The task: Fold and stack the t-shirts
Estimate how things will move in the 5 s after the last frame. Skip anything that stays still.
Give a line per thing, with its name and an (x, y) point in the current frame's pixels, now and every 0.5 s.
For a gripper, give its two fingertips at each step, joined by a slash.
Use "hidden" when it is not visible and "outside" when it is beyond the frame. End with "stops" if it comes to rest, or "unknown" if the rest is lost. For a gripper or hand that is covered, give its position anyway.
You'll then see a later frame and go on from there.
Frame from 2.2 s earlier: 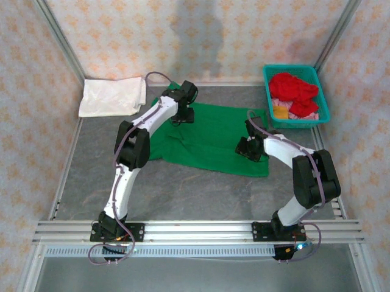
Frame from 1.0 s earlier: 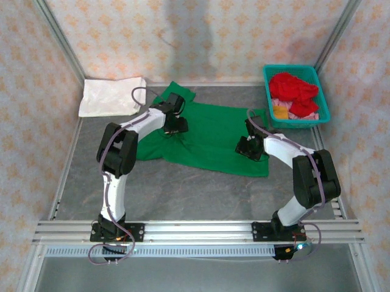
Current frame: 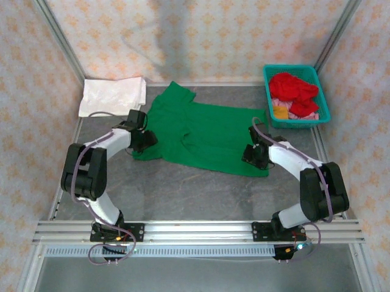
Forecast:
green t-shirt: (201, 133) (197, 138) (195, 146) stops
robot's left gripper: (146, 145)/(154, 141) (137, 158)/(144, 154) (132, 163)/(140, 157) (151, 138)/(159, 134) (152, 143)/(159, 139) (144, 110)/(156, 105) (152, 85)/(165, 83) (152, 93)/(164, 90) (158, 95)/(165, 92) (167, 95)/(167, 95) (164, 90)/(164, 90)
robot's right gripper: (246, 159)/(253, 162) (249, 167)/(256, 171) (249, 158)/(257, 162) (236, 138)/(244, 141) (234, 138)/(244, 142) (233, 132)/(244, 136) (229, 122)/(240, 126) (226, 124)/(236, 128) (224, 123)/(235, 127) (227, 120)/(238, 124) (245, 104)/(257, 109)

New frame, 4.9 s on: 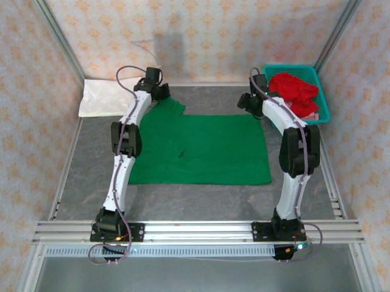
robot's left gripper: (165, 93)/(165, 93) (161, 84)/(161, 84) (159, 100)/(159, 100) (155, 94)/(155, 94) (149, 94)/(149, 94) (147, 93)/(147, 93) (144, 94)/(144, 94) (143, 94)/(143, 94) (139, 94)/(139, 94) (131, 93)/(131, 93) (133, 95)/(133, 95)
robot's right gripper: (242, 104)/(253, 109) (245, 108)/(256, 111) (246, 113)/(257, 116) (252, 115)/(252, 115) (255, 116)/(255, 116) (252, 106)/(259, 109) (251, 110)/(258, 112) (249, 111)/(257, 114) (247, 111)/(257, 113) (243, 108)/(252, 111) (239, 113)/(246, 115)

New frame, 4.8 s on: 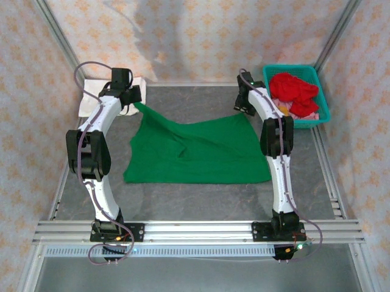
green t-shirt: (194, 149) (195, 148) (195, 146) (195, 145) (195, 143) (196, 146) (197, 149) (198, 152) (198, 154) stops
robot's left gripper: (133, 94)/(133, 94) (133, 95)/(133, 95) (142, 87)/(142, 87) (145, 87)/(145, 87) (142, 86)/(142, 86) (135, 100)/(135, 100) (133, 115)/(133, 115) (131, 120)/(131, 120) (129, 125)/(129, 125) (130, 141)/(131, 141) (130, 155)/(139, 153)
robot's right gripper: (240, 109)/(249, 113) (242, 114)/(242, 114) (252, 110)/(252, 110) (253, 108)/(253, 108) (257, 103)/(257, 103) (260, 109)/(260, 109) (262, 113)/(262, 113) (261, 118)/(261, 118) (262, 124)/(262, 124) (261, 135)/(263, 136) (260, 136)/(265, 139)

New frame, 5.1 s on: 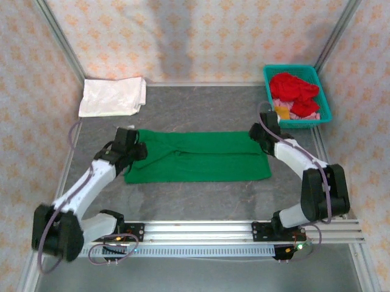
robot's left gripper: (133, 150)/(142, 149) (152, 135)/(161, 135) (159, 141)/(161, 141) (159, 143)/(160, 143) (155, 141)/(161, 141) (156, 140)/(156, 140) (149, 146)/(156, 146) (153, 154)/(153, 154) (154, 159)/(154, 159) (152, 152)/(160, 152) (156, 150)/(156, 150)
robot's right gripper: (254, 131)/(260, 134) (242, 131)/(248, 133) (242, 132)/(249, 134) (242, 133)/(249, 135) (243, 133)/(250, 136) (243, 139)/(250, 141) (243, 136)/(250, 139) stops

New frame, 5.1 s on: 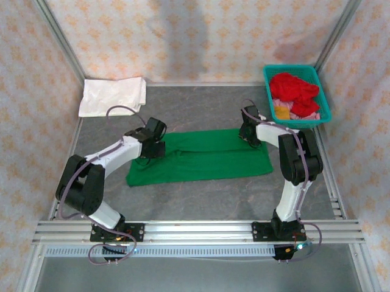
robot's left gripper: (156, 152)/(156, 152) (162, 173)/(164, 173) (151, 150)/(160, 149) (163, 152)/(167, 153) (171, 151)/(171, 151) (177, 167)/(177, 167) (167, 156)/(180, 156) (141, 147)/(151, 144) (131, 154)/(140, 150) (127, 148)/(134, 145) (138, 142)/(143, 140)
robot's right gripper: (245, 135)/(252, 138) (245, 134)/(252, 138) (245, 134)/(252, 138) (245, 134)/(252, 138) (245, 134)/(252, 137) (245, 134)/(252, 137) (245, 134)/(252, 137) (245, 136)/(254, 140) (251, 137)/(259, 141) (252, 137)/(260, 141) (238, 136)/(246, 138)

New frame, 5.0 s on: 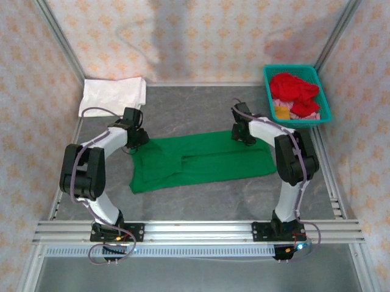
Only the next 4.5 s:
green t-shirt: (200, 159) (202, 159) (205, 158) (207, 156) (210, 142) (211, 139) (211, 139) (211, 141) (197, 148) (197, 148)
robot's left gripper: (138, 142)/(143, 140) (135, 144)/(135, 144) (133, 141)/(140, 137) (145, 151)/(150, 148) (162, 111)/(167, 109) (154, 109)/(160, 106) (161, 129)/(166, 127) (163, 114)/(166, 112) (160, 110)/(164, 109) (154, 115)/(159, 113)
robot's right gripper: (238, 136)/(246, 138) (239, 134)/(246, 137) (241, 134)/(249, 137) (235, 120)/(244, 123) (242, 121)/(252, 124) (237, 133)/(247, 136) (240, 139)/(250, 141) (234, 151)/(244, 155) (204, 158)/(213, 165) (205, 132)/(216, 136)

